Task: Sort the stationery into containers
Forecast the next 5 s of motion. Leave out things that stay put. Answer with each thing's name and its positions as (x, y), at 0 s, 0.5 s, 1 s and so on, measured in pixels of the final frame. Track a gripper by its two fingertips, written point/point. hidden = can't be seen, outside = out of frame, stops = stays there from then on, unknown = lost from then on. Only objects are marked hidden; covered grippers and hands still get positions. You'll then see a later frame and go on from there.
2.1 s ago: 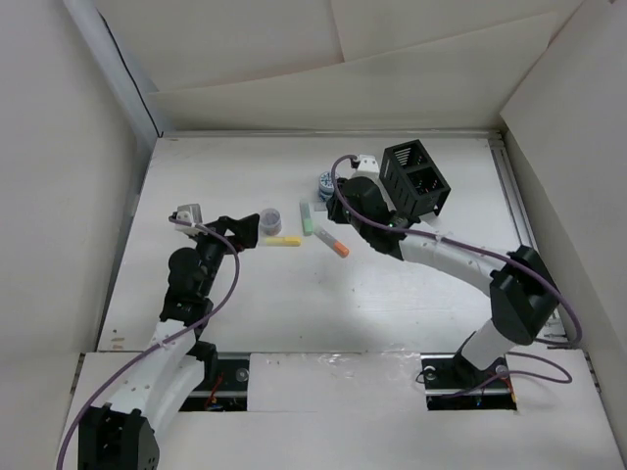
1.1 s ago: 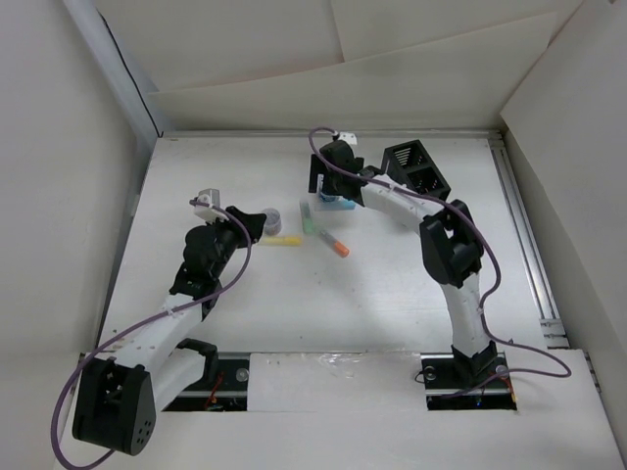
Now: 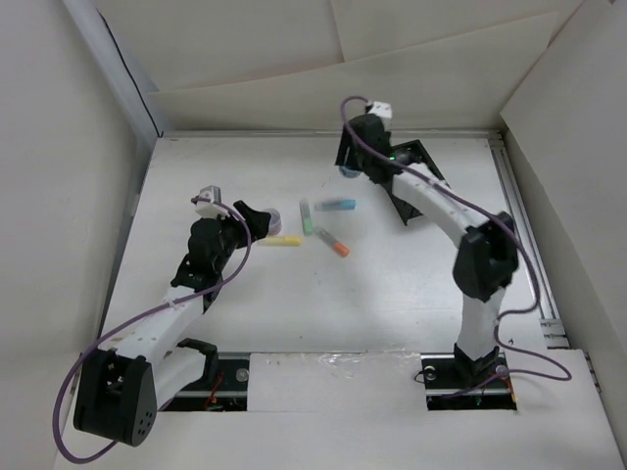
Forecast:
blue patterned round tub: (350, 165) (417, 161) (418, 158) (406, 154) (408, 157) hidden (406, 163) stops
robot's left gripper: (245, 220)/(268, 213) (246, 221)/(268, 214) (245, 222)/(268, 214) (244, 222)/(268, 214) (244, 222)/(268, 214) (244, 222)/(267, 214) (245, 220)/(265, 212) (253, 223)/(279, 216) (256, 223)/(279, 217) (259, 217)/(276, 213) (265, 200)/(284, 195)
robot's right gripper: (344, 154)/(367, 158) (434, 138)/(456, 150) (415, 129)/(436, 140) (402, 137)/(423, 146) (403, 139)/(425, 148) (401, 139)/(419, 146) (363, 175)/(385, 181) (353, 194)/(381, 200) (348, 197)/(376, 201) (343, 201)/(371, 204) (349, 194)/(378, 198)

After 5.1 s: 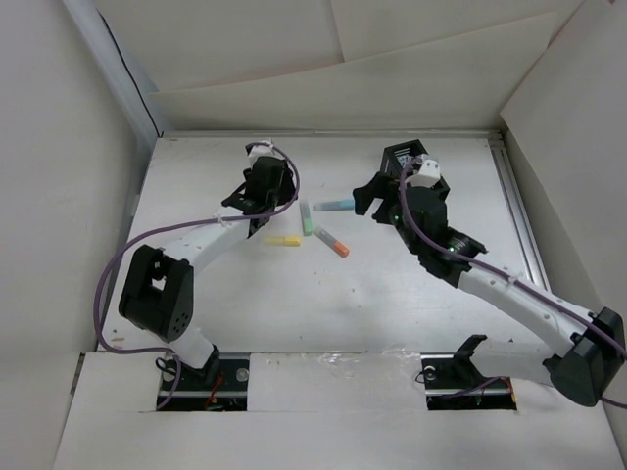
robot's left gripper: (272, 191)/(291, 187) (362, 146)/(381, 146) (389, 148)/(406, 148) (400, 142)/(418, 144) (397, 144)/(414, 146) (393, 146)/(415, 149) (382, 145)/(407, 147) (306, 169)/(319, 165) (262, 225)/(279, 219) stops
robot's right gripper: (355, 189)/(385, 195) (415, 161)/(443, 176) (429, 165)/(456, 181) (429, 166)/(455, 181) (426, 167)/(453, 181) (420, 168)/(447, 182) (430, 171)/(443, 177) (380, 198)/(380, 198) (337, 209)/(361, 210) (326, 232)/(344, 228) (319, 233)/(336, 228)

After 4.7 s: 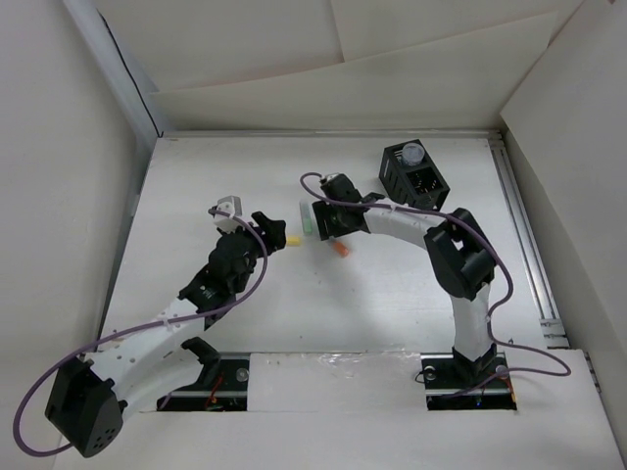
orange highlighter: (332, 242) (333, 242) (334, 242) (334, 242) (333, 242) (343, 218) (418, 162) (430, 167) hidden hidden hidden
robot's left gripper: (261, 226)/(282, 220) (261, 226)/(282, 221) (262, 226)/(283, 221) (263, 226)/(285, 222) (262, 226)/(284, 221) (262, 226)/(284, 221) (264, 226)/(285, 222) (264, 226)/(285, 222) (264, 226)/(285, 222) (264, 226)/(285, 222) (246, 226)/(266, 221)
robot's right gripper: (322, 236)/(340, 231) (319, 232)/(334, 228) (322, 230)/(331, 228) (317, 228)/(331, 224) (321, 224)/(328, 223) (332, 194)/(339, 194) (434, 124)/(441, 129) (448, 137)/(454, 142) (437, 152)/(452, 163) (400, 142)/(401, 142) (302, 195)/(306, 194)

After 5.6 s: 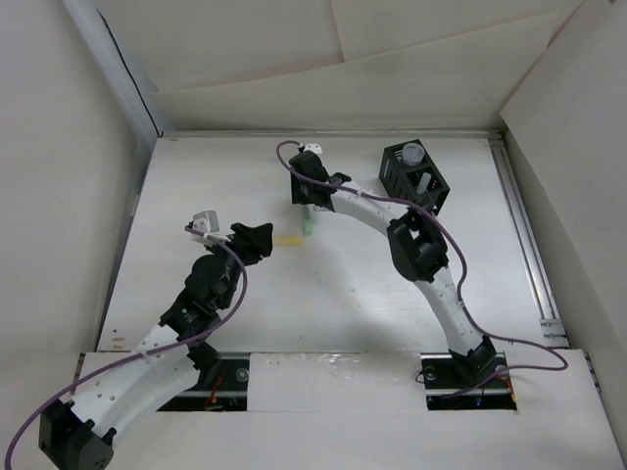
green highlighter: (306, 217) (331, 192) (361, 163) (421, 136) (432, 162) hidden hidden hidden (424, 182) stops
robot's right gripper: (296, 196)/(308, 196) (301, 202)/(309, 202) (302, 201)/(309, 201) (420, 109)/(426, 113) (456, 130)/(461, 135) (441, 149)/(447, 153) (433, 149)/(447, 160) (386, 152)/(386, 152) (345, 201)/(365, 206) (337, 200)/(352, 206) (335, 186)/(349, 192)

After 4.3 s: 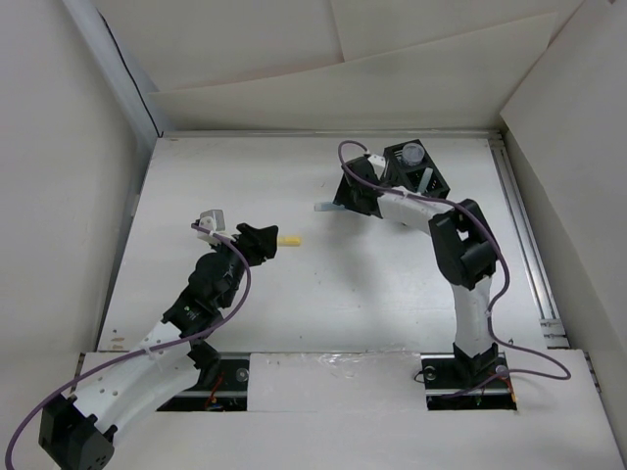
blue highlighter: (335, 206) (336, 201) (339, 199) (344, 209) (348, 218) (349, 220) hidden hidden hidden hidden (430, 177)
robot's right gripper: (340, 200)/(358, 206) (337, 192)/(349, 198) (338, 189)/(348, 193) (345, 203)/(352, 204) (346, 208)/(359, 208) (347, 204)/(355, 204) (426, 121)/(433, 125) (449, 133)/(456, 138) (438, 144)/(445, 148) (436, 151)/(447, 159) (415, 142)/(417, 143)

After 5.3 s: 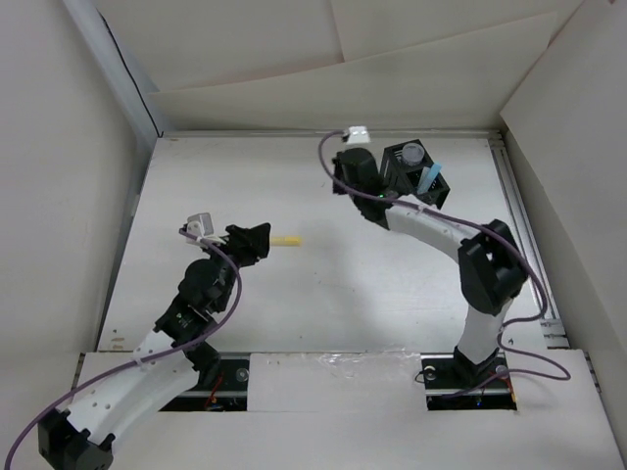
robot's left gripper: (247, 227)/(266, 223) (235, 227)/(253, 221) (231, 228)/(249, 222) (230, 229)/(248, 222) (229, 229)/(247, 222) (229, 229)/(248, 222) (229, 229)/(248, 222) (228, 229)/(246, 222) (213, 231)/(229, 223) stops
robot's right gripper: (337, 174)/(337, 174) (287, 240)/(307, 228) (283, 238)/(298, 228) (289, 239)/(296, 235) (282, 242)/(302, 229) (292, 245)/(302, 238) (301, 252)/(318, 243) (286, 234)/(305, 222) (272, 246)/(291, 230) (272, 246)/(287, 232) (276, 240)/(281, 236)

